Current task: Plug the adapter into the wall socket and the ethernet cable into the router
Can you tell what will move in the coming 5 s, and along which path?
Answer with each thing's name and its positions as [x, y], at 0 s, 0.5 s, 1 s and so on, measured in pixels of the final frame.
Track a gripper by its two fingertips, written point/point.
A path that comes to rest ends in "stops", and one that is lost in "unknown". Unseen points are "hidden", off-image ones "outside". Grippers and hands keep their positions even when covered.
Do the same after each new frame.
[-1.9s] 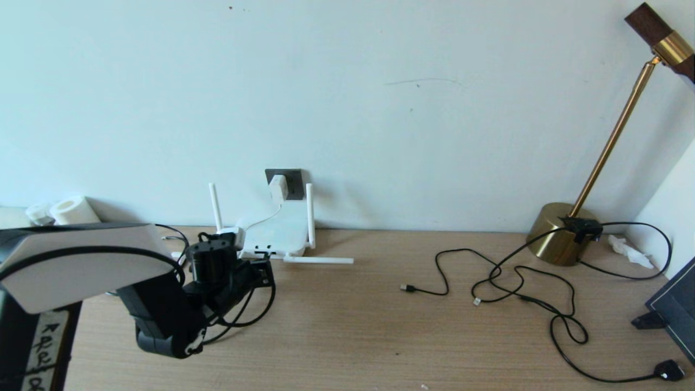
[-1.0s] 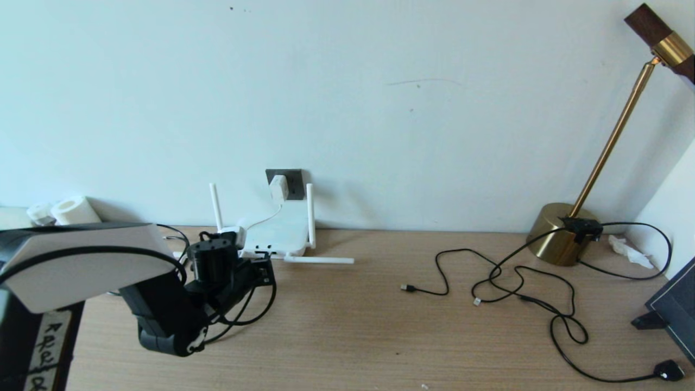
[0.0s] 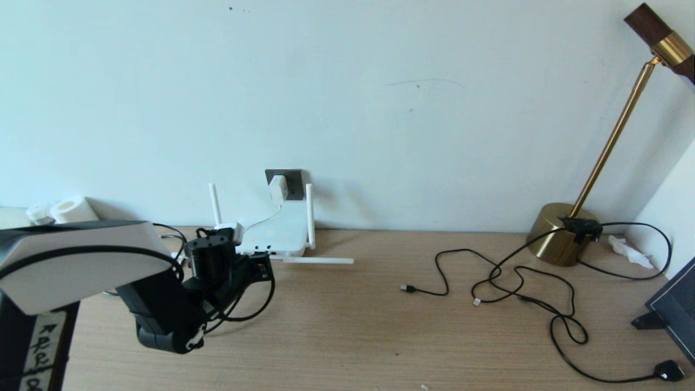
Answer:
robot's left gripper: [266, 250]/[268, 250] [266, 251]/[268, 250] [266, 255]/[268, 254] [266, 255]/[268, 255] [266, 255]/[267, 255] [262, 260]/[264, 259] [255, 270]/[257, 270] [260, 262]/[279, 270] [264, 260]/[295, 275] [269, 262]/[288, 271] [273, 276]/[275, 277]

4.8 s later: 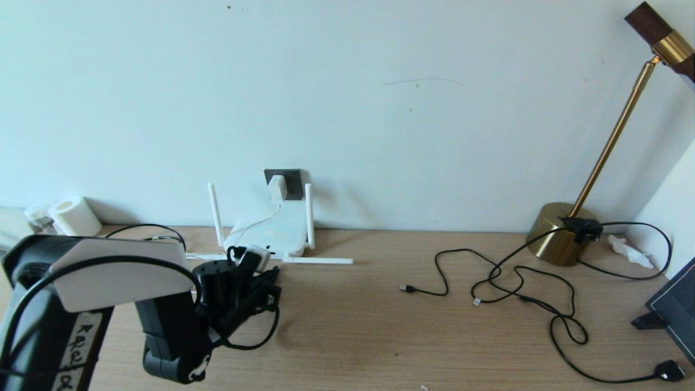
black ethernet cable: [197, 294] [192, 295] [188, 295] [187, 295] [201, 291] [214, 287] [230, 287] [248, 294] [261, 295] [272, 297] [277, 294]
robot's left gripper: [276, 275]/[277, 276] [272, 278]/[273, 279] [269, 285]/[270, 286] [271, 298]/[273, 299] [290, 254]/[291, 255] [363, 218]/[365, 220] [414, 259]/[416, 263] [468, 294]/[468, 299] [534, 305]/[535, 310] [550, 305]/[550, 310] [563, 304]/[563, 308]
robot's right gripper: outside outside outside outside outside outside outside [672, 315]/[629, 335] [599, 301]/[566, 315] [577, 310]/[553, 319] [563, 321]/[562, 321]

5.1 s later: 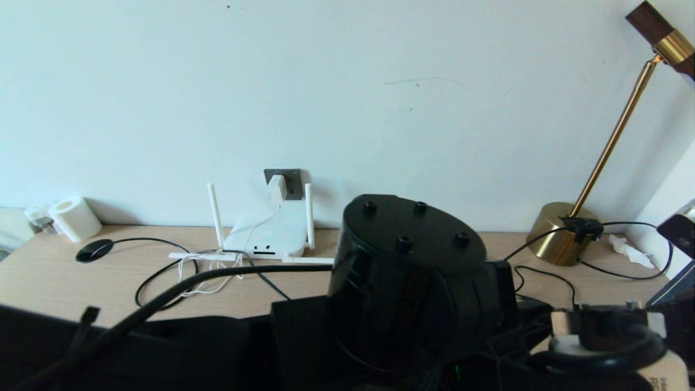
black ethernet cable: [278, 293] [276, 300] [274, 294] [266, 279] [258, 272] stops
robot's left gripper: [565, 302]/[566, 306] [569, 300]/[572, 321] [545, 260]/[557, 344] [454, 160]/[476, 247] [465, 148]/[475, 248] [476, 152]/[482, 257] [503, 147]/[507, 257] [507, 147]/[512, 256] [506, 171]/[509, 246] [508, 209]/[508, 217] [508, 211]/[509, 218]
robot's right gripper: [563, 322]/[562, 322] [563, 328]/[561, 328] [560, 312]/[559, 314] [529, 219]/[529, 225] [507, 219]/[507, 225] [517, 212]/[516, 218] [506, 214]/[506, 220] [505, 215]/[505, 221] [508, 217]/[508, 223] [511, 219]/[510, 225] [510, 207]/[507, 236]

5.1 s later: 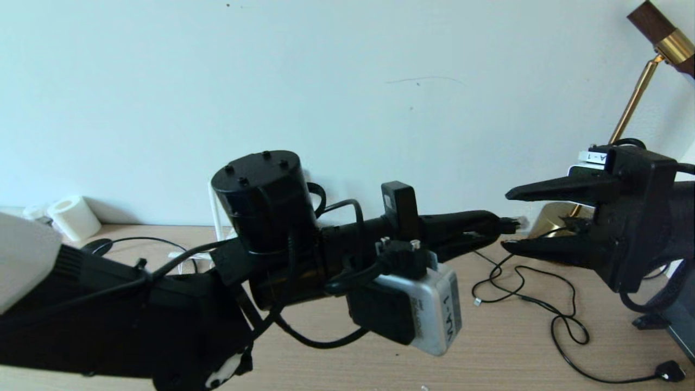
black ethernet cable: [258, 276] [228, 280] [209, 287] [200, 294] [190, 296] [182, 299] stops
robot's left gripper: [505, 215]/[506, 223] [429, 243]/[431, 249] [362, 240]/[366, 242] [342, 295]/[346, 297] [284, 303]/[288, 304] [248, 293]/[252, 293] [244, 287]/[248, 287] [246, 282]/[250, 282] [251, 275]/[254, 275] [242, 267]/[246, 267] [254, 272]/[257, 272]
robot's right gripper: [513, 198]/[508, 244] [540, 204]/[542, 244] [647, 337]/[648, 337] outside outside outside outside outside outside stops

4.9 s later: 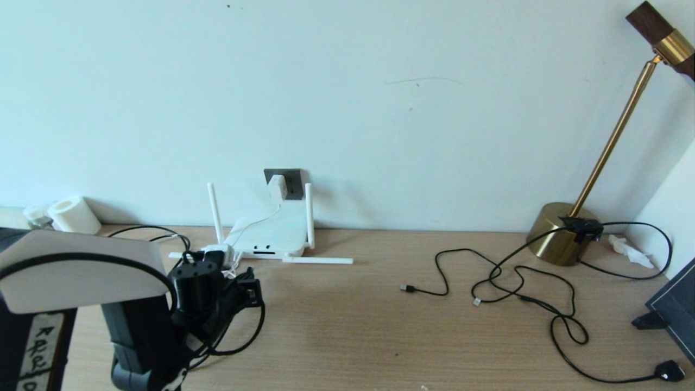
robot's left gripper: [252, 270]/[255, 270] [259, 272]/[262, 272] [265, 270]/[268, 270] [268, 267]/[271, 267] [266, 266]/[269, 266] [264, 264]/[267, 264] [260, 263]/[263, 263] stops

